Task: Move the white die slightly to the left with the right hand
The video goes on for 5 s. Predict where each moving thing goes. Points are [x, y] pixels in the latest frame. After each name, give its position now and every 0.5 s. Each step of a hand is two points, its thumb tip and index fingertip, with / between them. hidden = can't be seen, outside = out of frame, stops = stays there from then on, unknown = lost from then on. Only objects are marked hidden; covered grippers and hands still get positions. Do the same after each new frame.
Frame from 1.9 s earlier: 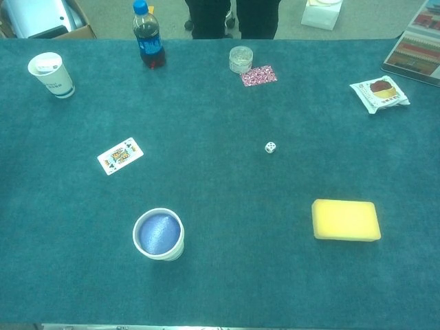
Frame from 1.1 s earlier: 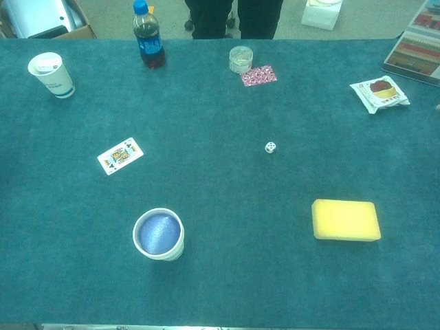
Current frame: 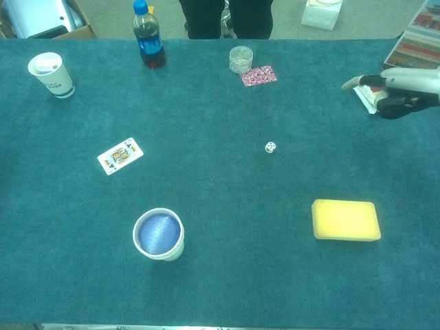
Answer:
white die: [270, 147] [270, 147] [270, 147] [270, 147] [270, 147] [270, 147] [270, 147] [270, 147] [267, 149] [265, 154] [265, 154]
right robot hand: [382, 93]/[342, 89] [355, 94]/[328, 111] [343, 103]/[326, 123] [337, 105]/[320, 122] [319, 111]/[301, 127] [302, 119]/[284, 135] [296, 125]/[278, 141] [293, 127]/[275, 144] [289, 129]/[271, 145] [285, 131]/[265, 147] [291, 127]/[269, 144]

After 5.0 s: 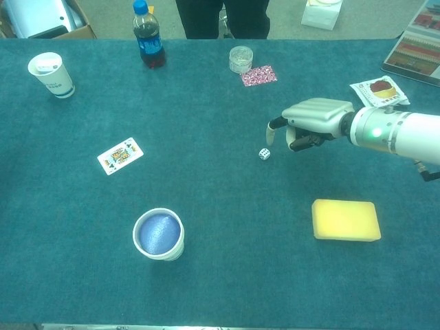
white die: [265, 154] [265, 154] [265, 154] [265, 154] [265, 154] [264, 153] [259, 151] [254, 150] stops
right robot hand: [291, 127]/[269, 144] [291, 124]/[268, 141] [281, 139]/[260, 157] [285, 141]/[269, 161] [291, 142]/[277, 163] [289, 142]/[274, 161] [285, 138]/[265, 154] [280, 134]/[259, 150] [307, 115]/[280, 124] [365, 90]/[329, 87] [439, 82]/[397, 65]
left robot hand: outside [3, 145]/[9, 90] [5, 146]/[12, 92] [3, 147]/[10, 95] [3, 149]/[9, 97] [3, 152]/[9, 100] [2, 154]/[8, 102] [1, 156]/[7, 104] [3, 148]/[9, 94] [7, 132]/[11, 73] [11, 109]/[10, 42]

